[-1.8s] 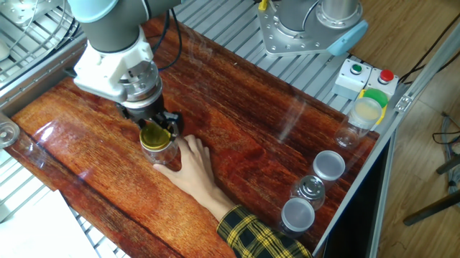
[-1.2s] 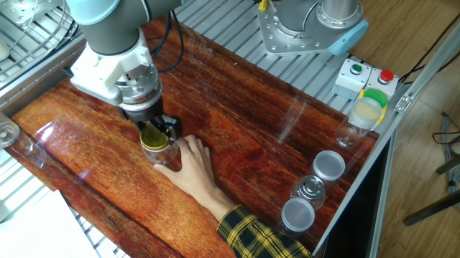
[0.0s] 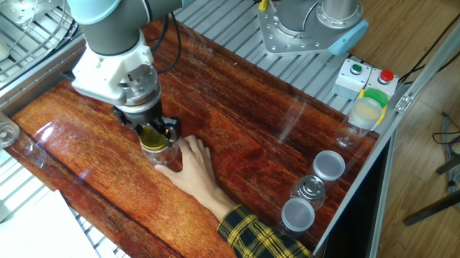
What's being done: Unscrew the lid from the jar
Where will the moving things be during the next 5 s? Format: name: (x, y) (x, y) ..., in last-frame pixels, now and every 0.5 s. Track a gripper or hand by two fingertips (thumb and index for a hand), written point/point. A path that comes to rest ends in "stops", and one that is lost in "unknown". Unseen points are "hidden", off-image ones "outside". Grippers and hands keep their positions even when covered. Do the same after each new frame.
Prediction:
gold metal lid: (155, 137) (152, 139) stops
clear jar: (160, 148) (156, 150) (156, 150) (155, 152) (155, 153) (153, 153) (152, 154) (151, 154) (152, 153) stops
human hand: (155, 167)/(178, 140) (152, 169)/(174, 140) (152, 169)/(173, 140) (152, 171)/(171, 141) (152, 172)/(169, 141) (151, 172)/(168, 141) (150, 173)/(167, 142) (150, 173)/(167, 142) (151, 172)/(169, 142) (151, 171)/(172, 142) (152, 171)/(174, 143)
gripper: (169, 144)/(146, 136) (167, 142)/(141, 139) (165, 140)/(139, 143) (166, 139)/(141, 146) (161, 140)/(137, 150) (163, 137)/(132, 150) (163, 137)/(132, 150) (167, 132)/(132, 138) (168, 138)/(134, 135) (168, 143)/(139, 134) (168, 143)/(142, 132)

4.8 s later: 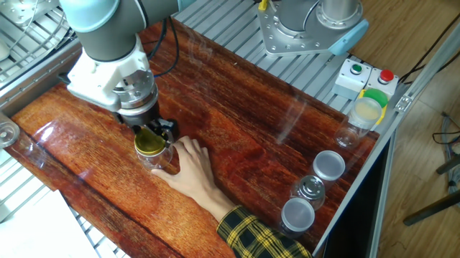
gold metal lid: (150, 141) (150, 141) (149, 141) (147, 144) (146, 144) (145, 145) (145, 150) (145, 149) (145, 148) (145, 146) (146, 144)
clear jar: (155, 152) (155, 152) (154, 153) (152, 156) (150, 157) (148, 158) (148, 162) (148, 161) (148, 161) (149, 160) (150, 158)
human hand: (152, 171)/(174, 143) (152, 171)/(174, 142) (152, 171)/(173, 143) (146, 172)/(169, 143) (142, 173)/(166, 145) (139, 174)/(163, 148) (139, 178)/(164, 150) (140, 178)/(163, 150) (140, 177)/(163, 149) (140, 176)/(163, 148) (142, 173)/(165, 145)
gripper: (168, 143)/(140, 133) (167, 143)/(143, 132) (166, 144)/(142, 134) (163, 143)/(138, 139) (160, 141)/(133, 142) (158, 140)/(132, 146) (155, 144)/(131, 155) (156, 137)/(127, 154) (160, 135)/(128, 154) (162, 136)/(130, 156) (161, 132)/(128, 148)

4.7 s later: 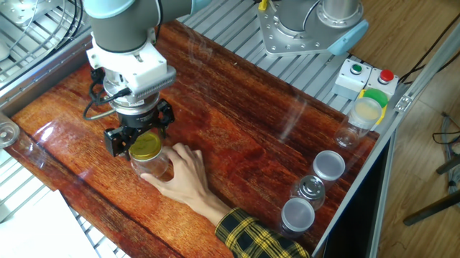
clear jar: (149, 159) (151, 157) (152, 155) stops
human hand: (141, 175)/(163, 148) (142, 172)/(166, 144) (143, 170)/(168, 141) (145, 169)/(171, 143) (147, 167)/(175, 144) (147, 167)/(175, 145) (147, 167)/(175, 145) (146, 167)/(175, 145) (146, 166)/(174, 144) stops
gripper: (162, 136)/(130, 156) (162, 131)/(128, 146) (171, 132)/(134, 136) (175, 140)/(142, 135) (173, 144)/(142, 135) (172, 146)/(141, 136) (169, 149)/(138, 139) (170, 149)/(137, 139) (171, 147)/(138, 137) (170, 144)/(138, 135) (168, 143)/(139, 135)

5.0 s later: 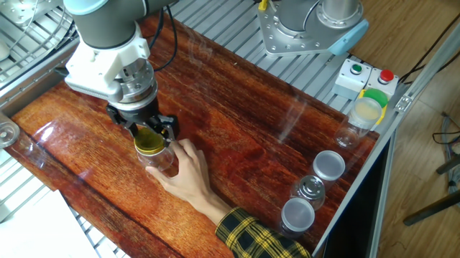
gold metal lid: (149, 140) (149, 140) (147, 140) (148, 140) (151, 132) (156, 117) (154, 107) (151, 102) (151, 106) (150, 112) (150, 114)
clear jar: (155, 153) (154, 154) (153, 154) (153, 154) (154, 153) (155, 153) (156, 156) (147, 163) (152, 154) (138, 170) (140, 172)
human hand: (146, 168)/(172, 142) (146, 169)/(170, 142) (145, 169)/(169, 141) (145, 170)/(169, 141) (146, 171)/(169, 142) (147, 172)/(170, 143) (147, 174)/(171, 145) (147, 180)/(158, 145) (146, 171)/(165, 147) (146, 185)/(143, 149) (150, 183)/(144, 153)
gripper: (168, 143)/(139, 135) (166, 144)/(139, 135) (163, 143)/(140, 137) (160, 140)/(139, 139) (164, 132)/(142, 134) (166, 118)/(149, 117) (163, 107)/(149, 103) (161, 103)/(148, 99) (160, 110)/(148, 106) (161, 117)/(144, 111) (166, 117)/(139, 109)

